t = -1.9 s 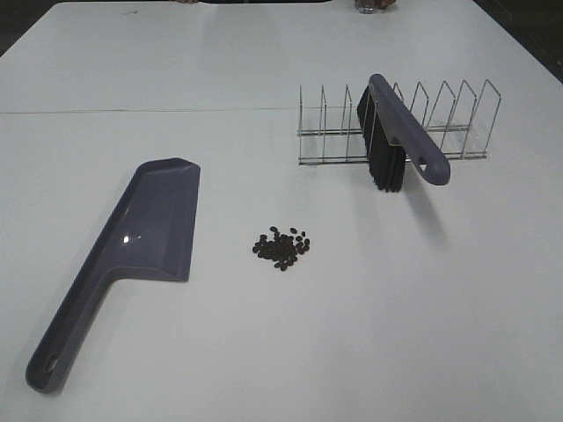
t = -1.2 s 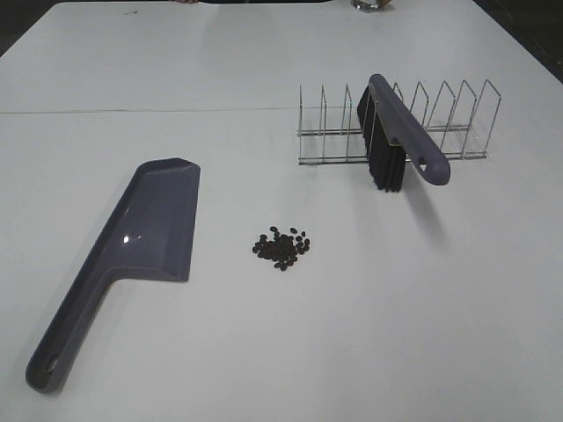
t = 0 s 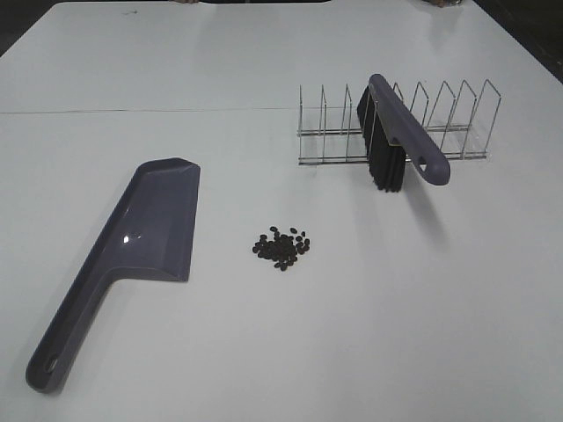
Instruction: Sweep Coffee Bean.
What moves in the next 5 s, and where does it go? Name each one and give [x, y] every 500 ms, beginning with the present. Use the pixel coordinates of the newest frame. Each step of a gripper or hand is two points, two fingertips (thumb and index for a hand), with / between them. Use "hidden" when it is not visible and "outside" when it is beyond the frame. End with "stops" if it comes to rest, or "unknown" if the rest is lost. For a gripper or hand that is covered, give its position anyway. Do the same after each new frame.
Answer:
left gripper: outside outside outside outside outside outside outside [90, 314]/[0, 303] [113, 299]/[16, 292] [118, 303]/[38, 292] [107, 300]/[69, 293]
hand on the left: [197, 0]/[190, 2] [195, 0]/[189, 3] [141, 1]/[135, 6] [132, 1]/[126, 7] [156, 0]/[151, 7] [173, 0]/[168, 6] [173, 0]/[169, 5] [172, 0]/[166, 4] outside outside [170, 0]/[163, 4]
hand on the right: [429, 0]/[441, 5] outside [357, 9]/[371, 13] [357, 2]/[365, 9] [355, 0]/[361, 7] [354, 0]/[359, 6] [355, 0]/[359, 6] [358, 0]/[364, 4] outside outside [358, 0]/[364, 3]

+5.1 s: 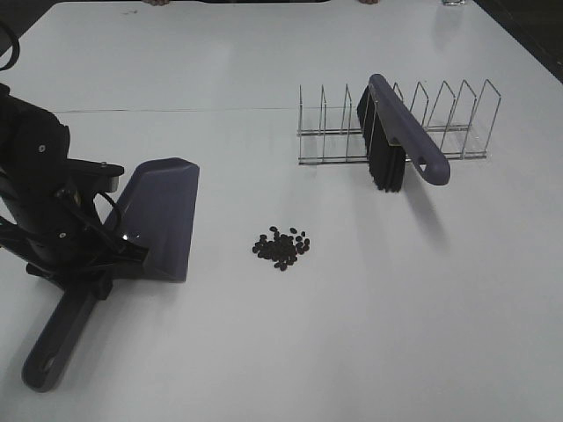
gray dustpan: [124, 255] [112, 257] [107, 258] [110, 250] [112, 243] [110, 245] [108, 248] [105, 251] stops
left gripper: [103, 299]/[77, 293] [89, 301]/[61, 294] [79, 299]/[52, 291] [81, 291]/[53, 283] [81, 283]/[53, 275] [79, 284]/[51, 276] [78, 287]/[49, 279] [75, 292]/[47, 284] stops
right gripper: outside outside outside outside outside outside [416, 69]/[500, 77] [378, 118]/[451, 125] [362, 138]/[430, 143] [350, 147]/[423, 151] [363, 144]/[418, 146]

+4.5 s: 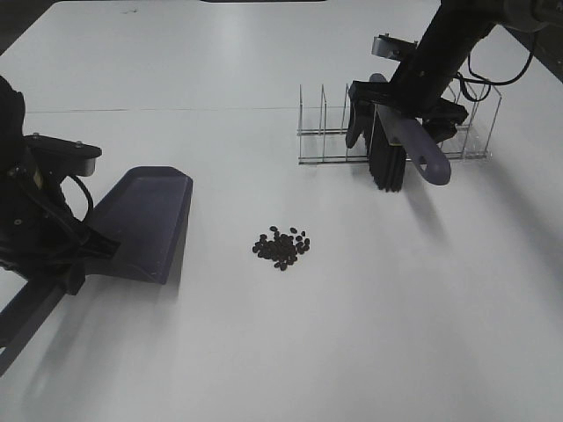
gray dustpan: [102, 253] [103, 253] [104, 252] [112, 236] [122, 219] [132, 240] [148, 269] [163, 271] stops
gray brush with black bristles: [397, 135] [397, 130] [397, 124] [414, 102] [479, 80] [518, 132] [525, 160] [483, 188] [426, 231] [359, 249] [278, 237]
left gripper: [72, 295]/[44, 287] [74, 294]/[45, 286] [75, 293]/[47, 285] [84, 277]/[55, 269] [96, 261]/[65, 253] [105, 285]/[75, 275] [116, 316]/[88, 305] [128, 318]/[100, 306] stops
right gripper: [349, 148]/[422, 151] [364, 144]/[418, 146] [378, 140]/[413, 140] [398, 119]/[430, 118] [455, 101]/[495, 98] [509, 162]/[549, 159] [515, 193]/[551, 190] [469, 215]/[503, 208] [406, 244]/[437, 235] [339, 261]/[371, 254] [257, 245]/[292, 245]

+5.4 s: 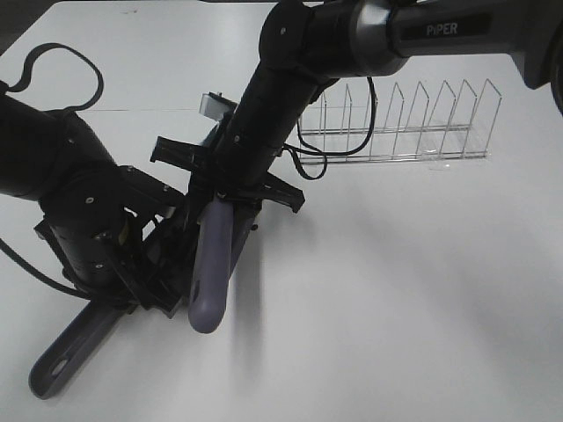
gray brush with black bristles: [214, 227] [243, 208] [273, 147] [340, 169] [372, 219] [344, 229] [284, 234] [224, 239] [239, 198] [259, 154] [306, 132]
dark coffee beans: hidden [194, 256] [196, 255] [195, 254] [190, 250] [185, 248] [180, 247] [175, 245] [173, 246] stops
right gripper: [192, 232]/[229, 237] [223, 220]/[260, 219] [252, 163]/[291, 159] [320, 190]/[357, 180] [353, 238]/[384, 228] [325, 244]/[357, 236] [266, 242]/[300, 239] [207, 239]/[244, 241] [222, 206]/[259, 205] [241, 170]/[280, 166] [289, 155]/[327, 149]

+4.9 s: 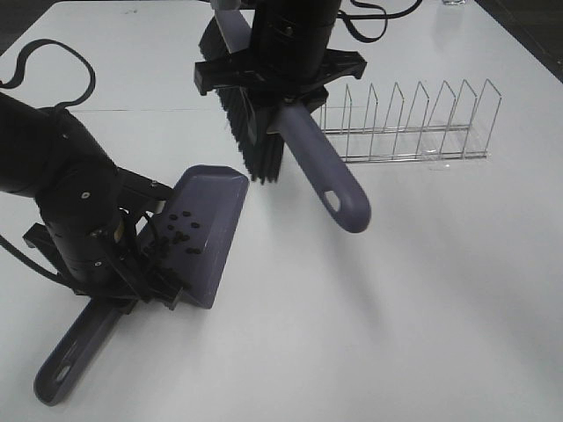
gray dustpan: [157, 266] [157, 266] [157, 266] [157, 266] [157, 266] [157, 266] [158, 266] [160, 267] [162, 268] [162, 264] [159, 253]
gray brush with black bristles: [274, 121] [395, 161] [516, 200] [499, 184] [481, 167] [462, 149] [456, 147] [453, 148] [450, 149] stops
left gripper: [126, 314]/[98, 302] [126, 314]/[98, 302] [126, 314]/[98, 302] [126, 314]/[98, 302] [127, 314]/[99, 302] [127, 315]/[99, 303] [129, 315]/[101, 304] [132, 316]/[103, 305] [136, 318]/[106, 307] [137, 314]/[108, 304] [135, 301]/[106, 293]
right gripper: [256, 144]/[295, 138] [379, 186]/[416, 181] [501, 227]/[537, 223] [482, 208]/[515, 204] [461, 188]/[493, 184] [444, 171]/[473, 168] [438, 168]/[468, 165] [432, 147]/[470, 148] [424, 120]/[473, 125] [420, 101]/[477, 110] [423, 102]/[481, 110]

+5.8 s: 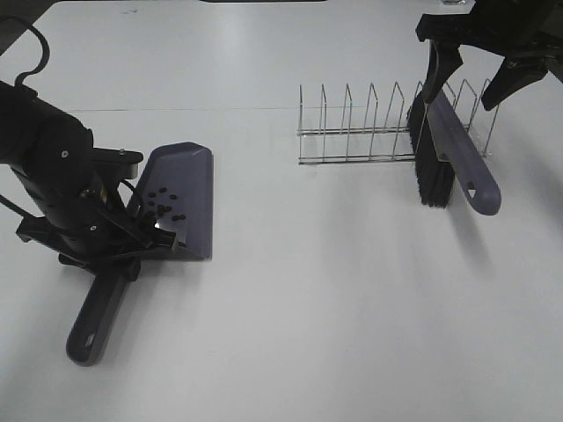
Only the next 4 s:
left gripper: [132, 281]/[104, 275] [135, 281]/[97, 274] [115, 258]/[63, 251] [63, 200]/[10, 191] outside outside outside outside outside
right gripper: [427, 103]/[486, 110] [426, 103]/[486, 110] [431, 98]/[491, 106] [465, 94]/[520, 103] [551, 137]/[561, 145] outside outside outside outside

